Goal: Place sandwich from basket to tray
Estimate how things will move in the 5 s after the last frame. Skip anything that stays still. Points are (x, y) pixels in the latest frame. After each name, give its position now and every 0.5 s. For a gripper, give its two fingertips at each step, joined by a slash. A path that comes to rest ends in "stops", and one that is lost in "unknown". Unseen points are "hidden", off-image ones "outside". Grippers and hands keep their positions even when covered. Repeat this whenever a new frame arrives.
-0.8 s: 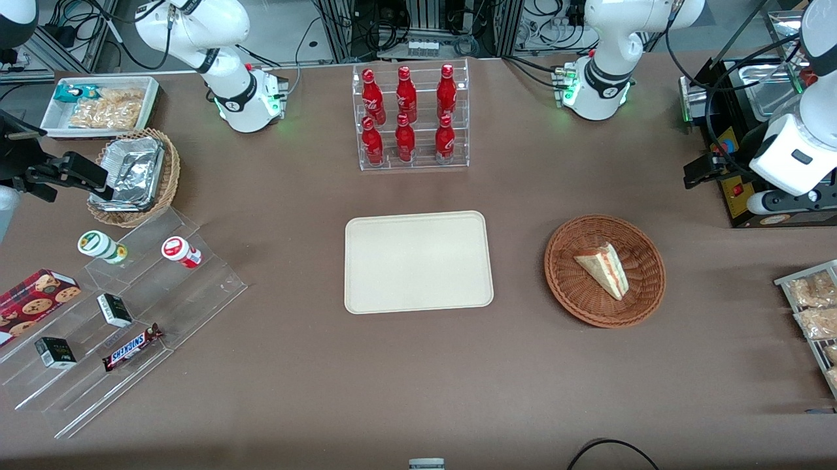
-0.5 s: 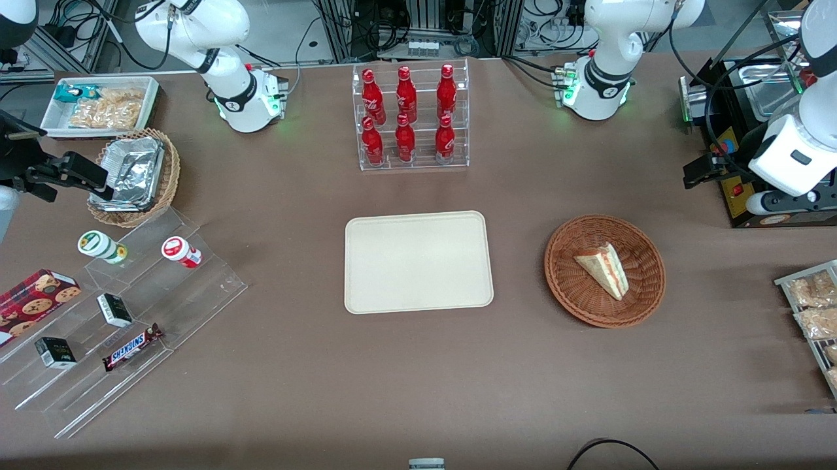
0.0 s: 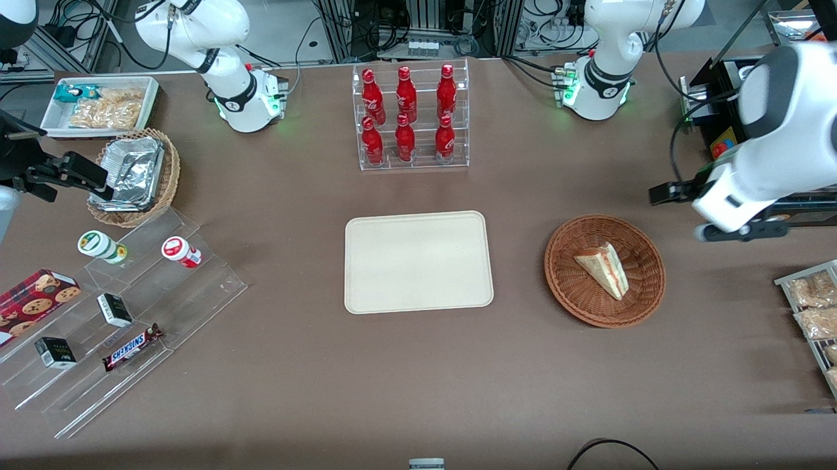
triangular sandwich: (603, 269) (603, 269) (603, 269) (603, 269) (603, 269) (603, 268) (603, 267) (563, 263) (514, 261) (469, 263) (437, 262)
gripper: (653, 202)/(699, 198) (615, 225)/(655, 223) (608, 243)/(642, 229) (604, 267)/(625, 241) (600, 272)/(616, 243) (598, 269)/(610, 246) (603, 260)/(607, 254) (571, 251)/(576, 248) (512, 241)/(518, 239) (463, 241)/(469, 239) (432, 242)/(438, 241)

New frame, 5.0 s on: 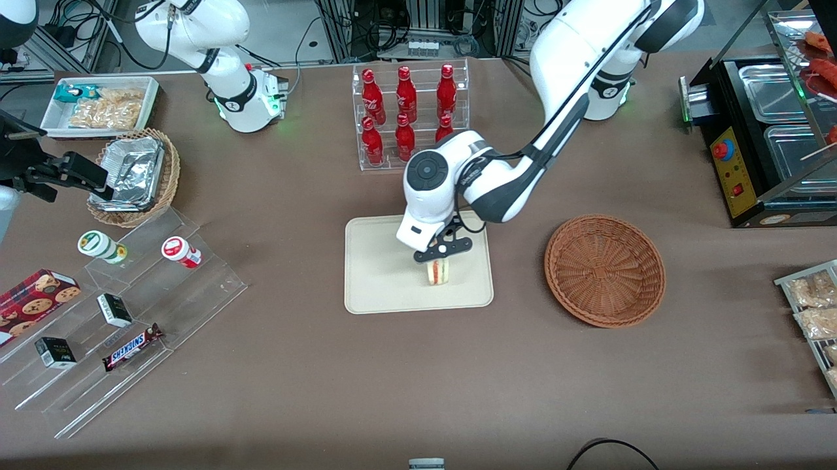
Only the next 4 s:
gripper: (432, 242)/(437, 241) (418, 245)/(424, 243) (415, 244)/(426, 242) (399, 248)/(434, 239) (442, 236)/(483, 226) (518, 248)/(560, 239) (584, 216)/(629, 207) (626, 186)/(675, 181) (677, 173)/(728, 174)

